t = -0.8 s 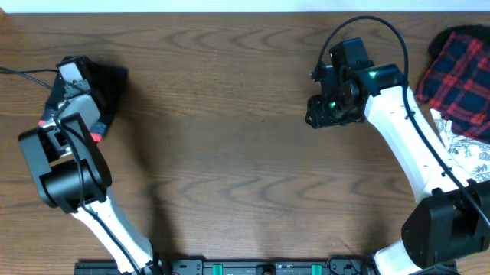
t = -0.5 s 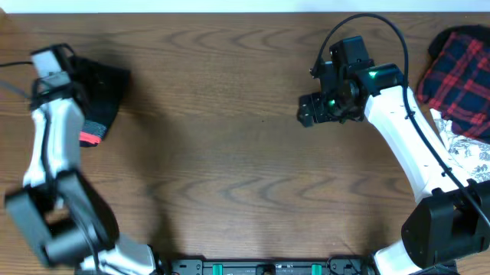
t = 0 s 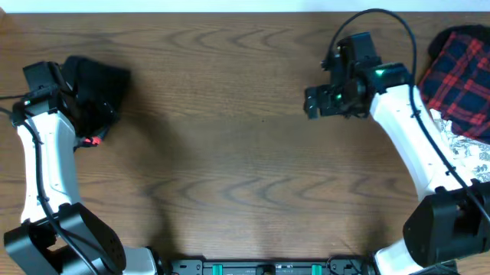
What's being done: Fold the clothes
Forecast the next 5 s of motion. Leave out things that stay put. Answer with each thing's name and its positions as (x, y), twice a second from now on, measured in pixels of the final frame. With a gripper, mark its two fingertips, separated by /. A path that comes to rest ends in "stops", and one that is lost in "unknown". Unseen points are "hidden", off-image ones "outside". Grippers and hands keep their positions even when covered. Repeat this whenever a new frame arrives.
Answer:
robot's left gripper: (78, 140)/(111, 118) (95, 145)/(129, 125) (123, 146)/(166, 145) (127, 157)/(170, 158) (127, 157)/(170, 158) (127, 157)/(170, 158) (127, 157)/(170, 158) (127, 157)/(170, 158) (127, 157)/(170, 158) (120, 170)/(165, 171) (129, 161)/(172, 164)
robot's right gripper: (307, 107)/(343, 104) (349, 106)/(387, 113) (365, 133)/(408, 140) (365, 157)/(407, 163) (364, 161)/(407, 168) (367, 178)/(413, 178) (363, 147)/(411, 143) (352, 156)/(395, 151) stops

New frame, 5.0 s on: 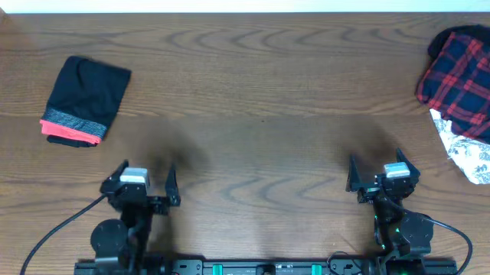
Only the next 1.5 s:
robot's left gripper: (129, 161)/(172, 164) (135, 150)/(177, 154) (136, 154)/(177, 157) (136, 154)/(177, 157)

